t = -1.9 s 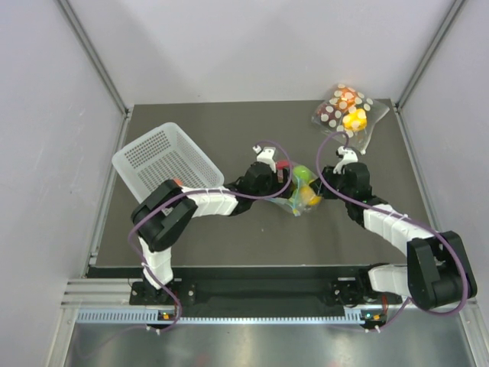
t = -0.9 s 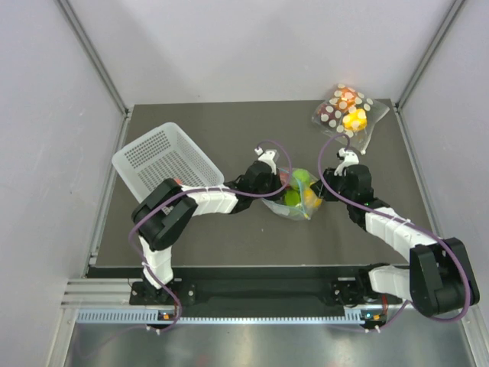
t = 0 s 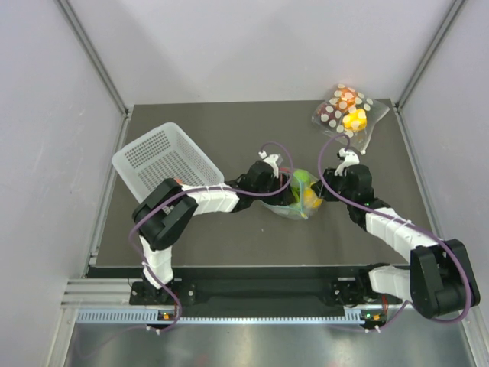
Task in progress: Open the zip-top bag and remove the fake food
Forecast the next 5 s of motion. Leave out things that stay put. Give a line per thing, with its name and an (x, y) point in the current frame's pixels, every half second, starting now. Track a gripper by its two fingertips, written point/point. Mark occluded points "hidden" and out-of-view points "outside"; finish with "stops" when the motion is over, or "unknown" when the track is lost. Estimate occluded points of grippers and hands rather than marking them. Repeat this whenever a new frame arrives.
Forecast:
green fake starfruit: (293, 195) (293, 194) (296, 192) (292, 193) (286, 191) (280, 185) (265, 169) (212, 149) (162, 163) (159, 184) (157, 186)
robot's left gripper: (281, 199)/(295, 200) (284, 198)/(300, 198) (291, 196)/(300, 196) (285, 198)/(294, 197) (276, 191)/(286, 192) (272, 187)/(280, 187) (263, 172)/(271, 172) (200, 147)/(211, 146) (151, 165)/(163, 160) (141, 172)/(164, 161) (163, 167)/(186, 161)

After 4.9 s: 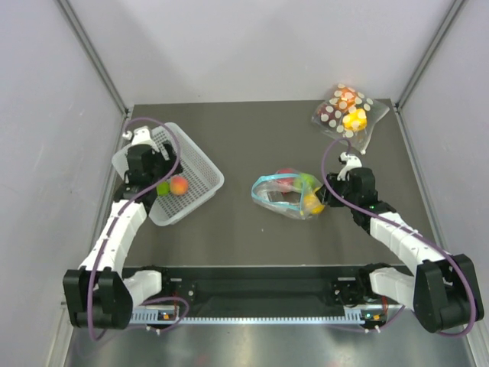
clear zip-top bag with blue seal: (289, 194) (289, 195) (292, 197) (296, 200) (297, 201) (298, 203) (296, 205) (295, 206) (295, 207) (297, 205) (296, 202)
round green fake fruit: (304, 183) (303, 183) (303, 183) (303, 183) (304, 187) (304, 188) (301, 189) (300, 190) (298, 194) stops
robot's left gripper: (156, 168)/(178, 161) (228, 157)/(250, 162) (282, 190)/(298, 199) (287, 201)/(302, 208) (292, 196)/(306, 203) (296, 203)/(309, 209) (298, 208)/(312, 214) (305, 212)/(306, 212) (302, 213)/(302, 213) (301, 215)/(301, 215) (298, 212)/(303, 216)
robot's right gripper: (317, 193)/(324, 193) (317, 192)/(322, 192) (319, 193)/(319, 193) (319, 193)/(319, 193) (318, 201)/(318, 201) (317, 204)/(317, 204) (312, 206)/(312, 206) (312, 206)/(312, 206) (308, 207)/(323, 206) (313, 196)/(324, 196) (317, 195)/(317, 195)

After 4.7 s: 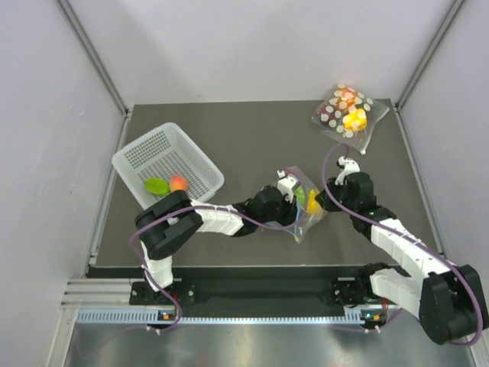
clear zip-top bag with blue seal: (297, 204) (295, 200) (294, 196) (295, 197) (295, 198) (295, 197) (294, 194) (292, 193) (290, 193) (296, 196) (296, 198)
round green fake fruit: (297, 196) (299, 194) (302, 192) (301, 194) (288, 197) (282, 196) (281, 193) (282, 189) (281, 187) (283, 199) (278, 201)
yellow fake pear: (313, 203) (314, 197) (316, 197) (316, 198) (310, 196) stops
red fake fruit: (291, 180) (295, 178) (310, 175) (313, 177) (303, 177) (298, 176) (297, 174) (300, 174) (302, 174) (299, 175) (297, 178)
robot's left gripper: (300, 215)/(300, 215) (299, 208)/(308, 214) (300, 204)/(311, 211) (308, 209)/(308, 210) (283, 205)/(295, 212) (279, 197)/(294, 205) (274, 193)/(290, 201) (273, 189)/(291, 198) (278, 185)/(291, 192) (276, 192)/(288, 201) (270, 203)/(280, 212)
robot's right gripper: (317, 197)/(319, 197) (316, 195)/(316, 195) (314, 206)/(314, 206) (312, 211)/(313, 211) (313, 197)/(323, 196) (308, 195)/(316, 194) (310, 192)/(310, 192) (309, 194)/(309, 194) (306, 197)/(306, 197) (312, 197)/(312, 197) (314, 197)/(314, 197)

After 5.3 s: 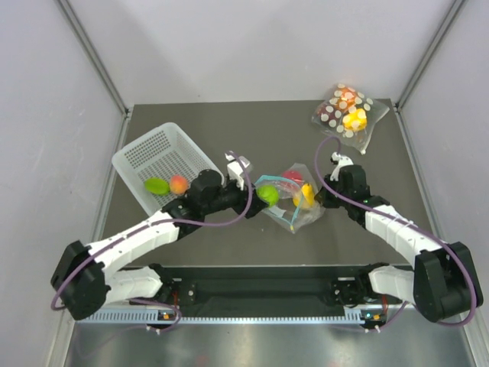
clear zip-top bag with blue seal: (291, 198) (288, 199) (287, 199) (288, 200) (289, 202) (293, 203) (295, 206) (296, 207) (295, 207) (291, 202) (287, 200)
round green fake fruit: (267, 196) (208, 177) (196, 190) hidden hidden (171, 208) (171, 208) (171, 208) hidden (171, 208) (171, 208)
red fake fruit: (292, 181) (292, 181) (291, 182) (291, 183) (290, 184) (290, 185) (288, 190) (287, 193) (288, 193) (287, 191) (287, 188)
robot's left gripper: (257, 194)/(268, 204) (198, 180)/(214, 181) (177, 183)/(198, 180) (184, 179)/(208, 178) (249, 181)/(268, 189) (272, 202)/(284, 210) (272, 212)/(284, 218) (273, 216)/(285, 222) (277, 213)/(289, 220) (286, 209)/(300, 216) (288, 204)/(303, 212)
robot's right gripper: (315, 197)/(315, 197) (316, 197)/(316, 197) (315, 198)/(315, 198) (314, 198)/(314, 198) (312, 199)/(312, 199) (312, 199)/(312, 199) (310, 199)/(311, 199) (307, 185)/(322, 184) (306, 191)/(321, 192) (305, 193)/(311, 193) (301, 190)/(301, 190)

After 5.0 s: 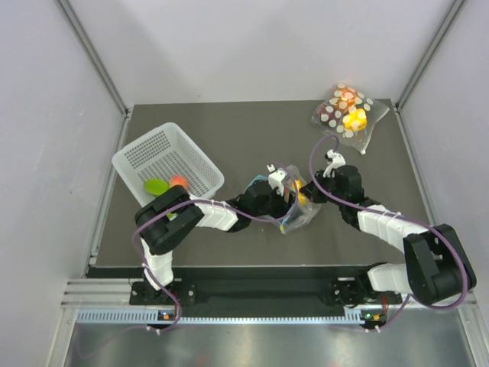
clear zip-top bag with blue seal: (287, 200) (280, 201) (281, 202) (283, 202) (285, 200) (285, 198) (284, 199) (282, 204) (287, 210) stops
yellow fake pear: (300, 193) (291, 196) (295, 198) (298, 197) (298, 192) (298, 193) (296, 195) (293, 202) (283, 210) (271, 210) (235, 195)
red fake fruit: (287, 188) (292, 184) (285, 188) (280, 191) (282, 190) (284, 188) (287, 184) (284, 191) (278, 202) (280, 202) (289, 204)
robot's left gripper: (288, 204)/(302, 212) (282, 201)/(298, 210) (278, 202)/(293, 213) (278, 205)/(292, 215) (279, 204)/(294, 215) (286, 194)/(301, 205) (287, 194)/(302, 205) (288, 200)/(299, 210) (278, 212)/(289, 223) (266, 206)/(278, 219) (230, 199)/(245, 208)
robot's right gripper: (301, 190)/(301, 190) (297, 203)/(297, 203) (295, 212)/(307, 211) (296, 189)/(315, 189) (302, 184)/(303, 184) (300, 188)/(300, 188) (296, 194)/(297, 194) (297, 200)/(298, 200) (306, 203)/(306, 203) (313, 201)/(313, 201) (317, 194)/(317, 194)

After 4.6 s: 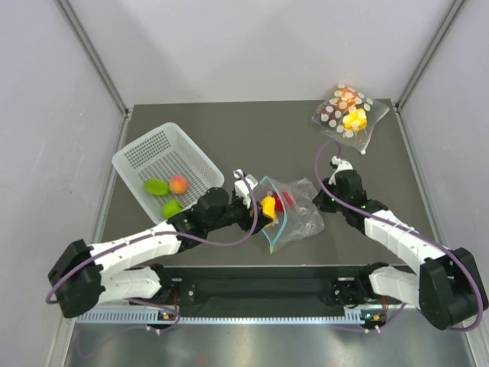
yellow fake pear: (268, 209) (222, 190) (186, 166) (182, 173) (189, 191) hidden (186, 193) stops
red fake fruit: (282, 201) (292, 206) (291, 206) (290, 207) (290, 208) (290, 208) (289, 208) (289, 209) (288, 205) (290, 202) (293, 202)
fake peach: (179, 184) (179, 184) (179, 184) (176, 186) (172, 190) stops
robot's left gripper: (260, 206)/(271, 219) (212, 191)/(229, 197) (176, 176)/(192, 172) (161, 166)/(186, 158) (188, 159)/(215, 159) (229, 181)/(253, 191) (245, 214)/(262, 228) (262, 215)/(278, 229) (277, 204)/(293, 218) (278, 200)/(296, 214) (286, 199)/(297, 209)

